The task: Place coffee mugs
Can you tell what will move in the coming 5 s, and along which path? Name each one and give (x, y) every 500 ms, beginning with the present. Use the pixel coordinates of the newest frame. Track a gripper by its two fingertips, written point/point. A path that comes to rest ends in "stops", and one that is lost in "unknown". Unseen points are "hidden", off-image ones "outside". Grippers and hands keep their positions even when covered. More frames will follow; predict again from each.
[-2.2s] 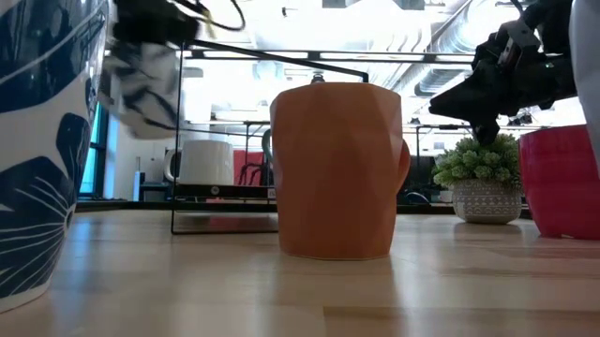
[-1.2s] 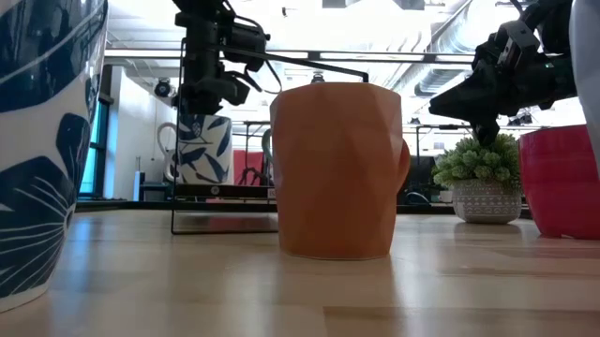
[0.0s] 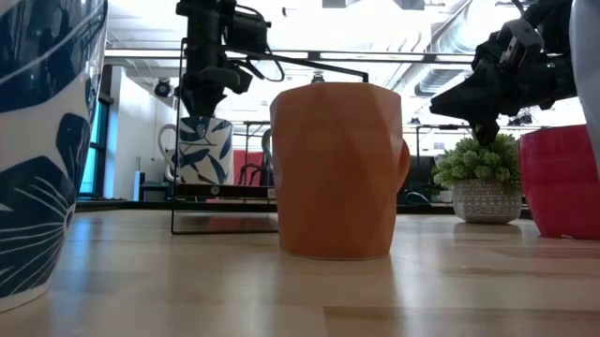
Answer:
robot's left gripper: (200, 130)/(202, 130) (197, 100)/(199, 99) (199, 67)/(200, 63) outside outside (74, 32)/(67, 11) outside outside outside (36, 1)/outside (70, 26)/(51, 7)
robot's right gripper: (430, 105)/(429, 109) (431, 106)/(431, 110) (432, 106)/(431, 110) (432, 103)/(431, 107) (432, 101)/(431, 105) (433, 97)/(431, 101) (434, 104)/(433, 108) (433, 60)/(430, 65) outside outside outside

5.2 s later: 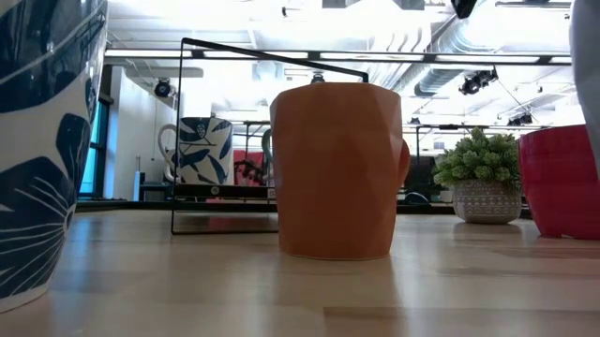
robot's left gripper: (86, 14)/outside (145, 65)/(136, 55) (165, 73)/(161, 67) (171, 68)/(167, 62) (163, 81)/(159, 76) (163, 71)/(158, 66) (163, 72)/(159, 66) (163, 72)/(159, 67) (164, 72)/(160, 66) (171, 34)/(167, 27) (180, 8)/outside
robot's right gripper: outside (457, 49)/(457, 53) (516, 83)/(518, 86) (466, 36)/(467, 41) (523, 42)/(523, 45) (525, 33)/(525, 36) (520, 44)/(521, 47) (526, 58)/(526, 61) (508, 109)/(509, 112) (460, 90)/(462, 91) (457, 60)/(455, 65)

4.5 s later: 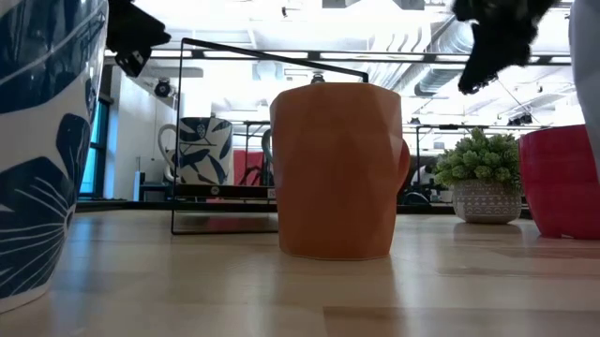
robot's left gripper: (171, 34)/(167, 27) (180, 8)/outside outside outside outside outside outside outside outside outside outside
robot's right gripper: (460, 90)/(462, 91) (457, 60)/(455, 65) (469, 73)/(467, 78) (479, 87)/(477, 92) (489, 111)/(486, 115) (494, 120)/(491, 124) stops

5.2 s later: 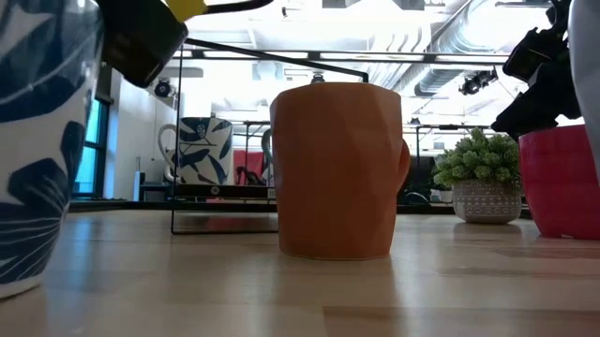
white mug with blue flower pattern: (39, 139) (52, 89) (59, 13) (127, 27) (186, 47) (244, 63) (265, 85) (262, 109) (262, 138) (260, 154) (258, 159)
robot's left gripper: outside (5, 104)/(4, 102) (69, 16)/(70, 14) (136, 42)/(138, 42) (183, 73)/(184, 73) (254, 80)/(255, 80) (256, 97)/(257, 97) (255, 118)/(256, 118) (257, 146)/(257, 146) (257, 161)/(258, 162) (252, 162)/(253, 162)
robot's right gripper: (497, 124)/(494, 128) (492, 129)/(489, 132) (485, 122)/(483, 126) (485, 122)/(483, 126) (485, 122)/(483, 126) (482, 123)/(481, 127) (482, 122)/(480, 125) (479, 115)/(477, 119) stops

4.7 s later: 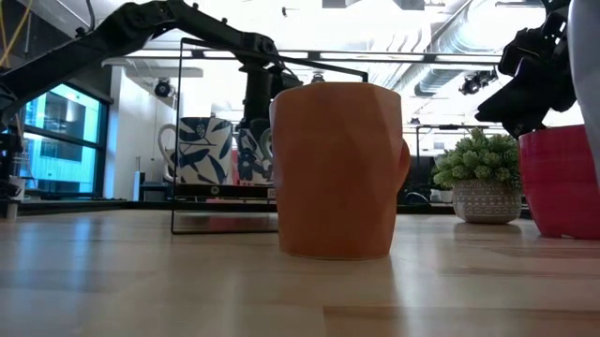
robot's left gripper: (249, 161)/(250, 162) (251, 164)/(252, 164) (252, 166)/(253, 166) (254, 166)/(255, 166) (251, 166)/(253, 167) (249, 151)/(252, 152) (248, 125)/(252, 126) (246, 47)/(251, 41) outside outside (40, 10)/outside
robot's right gripper: (478, 113)/(476, 118) (478, 113)/(476, 118) (478, 113)/(476, 118) (478, 113)/(476, 118) (478, 113)/(476, 118) (478, 113)/(476, 118) (478, 114)/(477, 118) (475, 109)/(473, 113) (471, 52)/(468, 57) outside outside

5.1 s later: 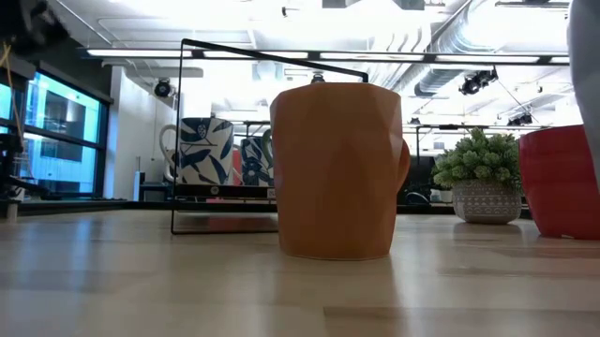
robot's left gripper: (26, 25)/outside outside outside outside outside outside outside outside (91, 12)/outside (84, 1)/outside (83, 2)/outside
robot's right gripper: outside outside outside outside outside (348, 7)/(346, 13) (329, 74)/(328, 77) (323, 73)/(322, 79) (327, 94)/(325, 105) (333, 143)/(330, 149) (333, 178)/(332, 180)

